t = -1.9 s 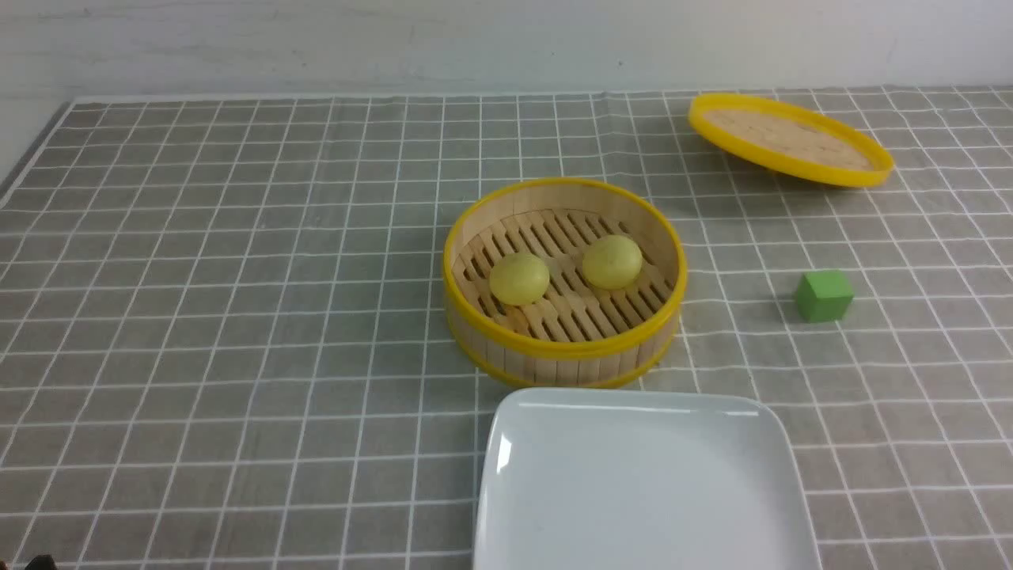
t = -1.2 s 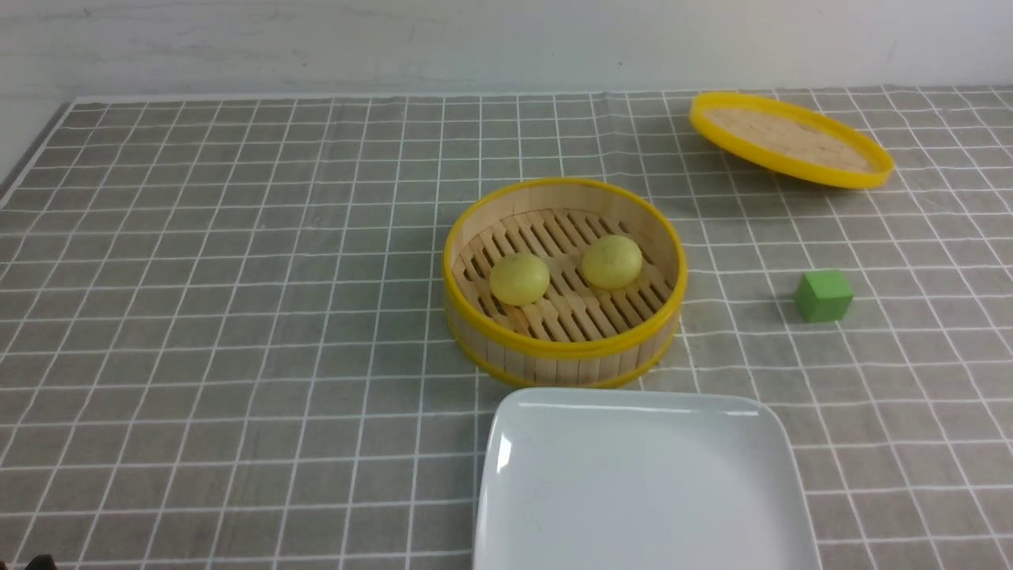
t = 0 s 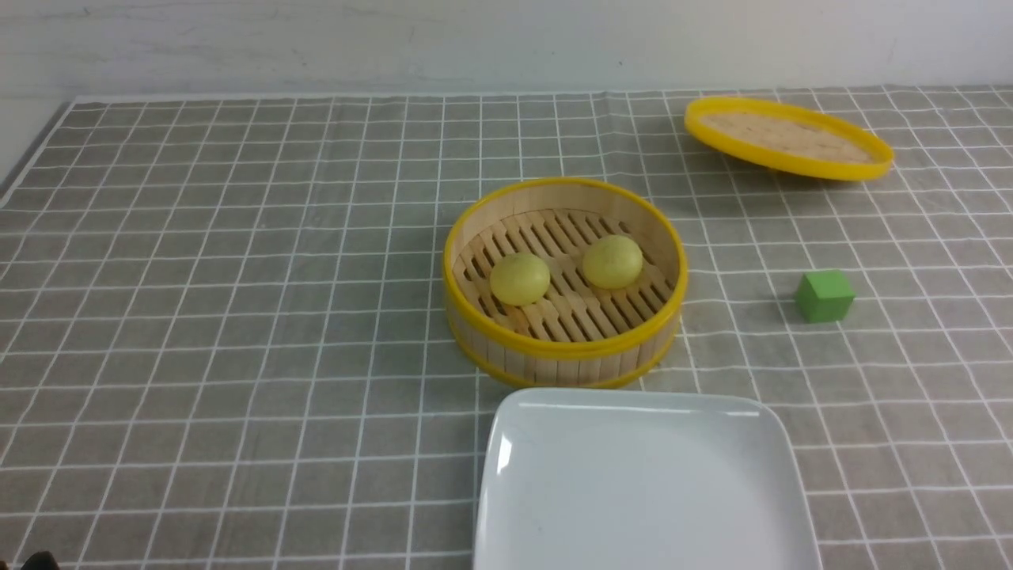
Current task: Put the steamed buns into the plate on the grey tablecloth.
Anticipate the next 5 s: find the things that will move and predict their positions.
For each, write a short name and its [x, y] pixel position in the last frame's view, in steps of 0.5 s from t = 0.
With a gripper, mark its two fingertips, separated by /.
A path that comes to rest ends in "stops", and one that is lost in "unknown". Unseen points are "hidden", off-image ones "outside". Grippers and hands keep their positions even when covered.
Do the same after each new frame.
yellow steamed bun: [613, 261] [613, 261] [613, 261] [613, 261] [613, 261] [625, 250] [665, 360] [699, 544] stops
robot's left gripper: outside outside/[117, 547] [106, 522]/[107, 521] outside [160, 552]/[181, 540] [153, 565]/[190, 545] outside/[191, 561] outside/[183, 560] [142, 485]/[182, 469] [410, 318]/[453, 309] [490, 243]/[549, 245]
robot's right gripper: outside outside outside [800, 362]/[808, 362] [640, 248]/[669, 238] [590, 263]/[620, 251] [662, 167]/[666, 166] [684, 530]/[702, 519] [765, 385]/[769, 382] outside outside

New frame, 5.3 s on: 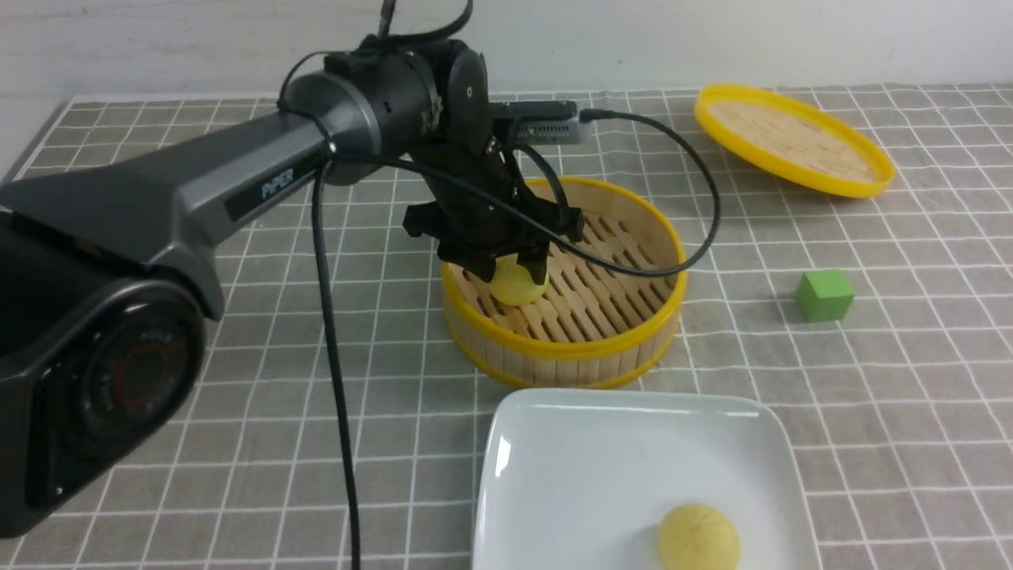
yellow steamed bun: [516, 279] [517, 321] [558, 503] [557, 549] stops
robot's left gripper: [499, 274]/[545, 276] [498, 247]/[500, 247] [551, 505]/[559, 508] [536, 490]/[605, 512] [550, 387]/[553, 388] [547, 367]/[548, 367] [545, 365]/[546, 365] [507, 339]/[510, 340] [110, 233]/[114, 234] [273, 427]/[276, 427] [244, 429]/[250, 430]

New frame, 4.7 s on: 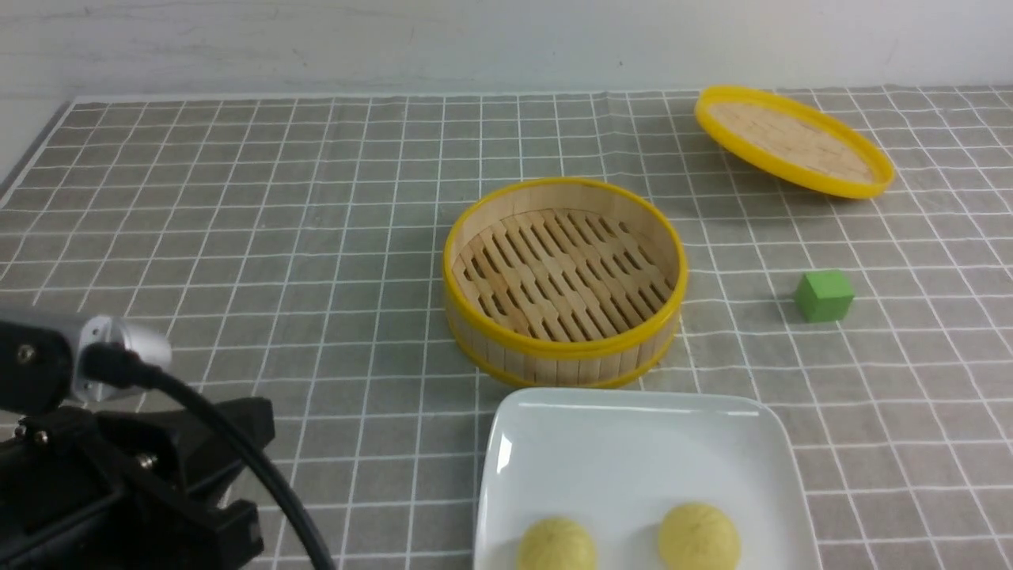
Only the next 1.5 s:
robot's left gripper: [261, 417]/[264, 417] [171, 430]/[178, 431] [4, 568]/[14, 567] outside

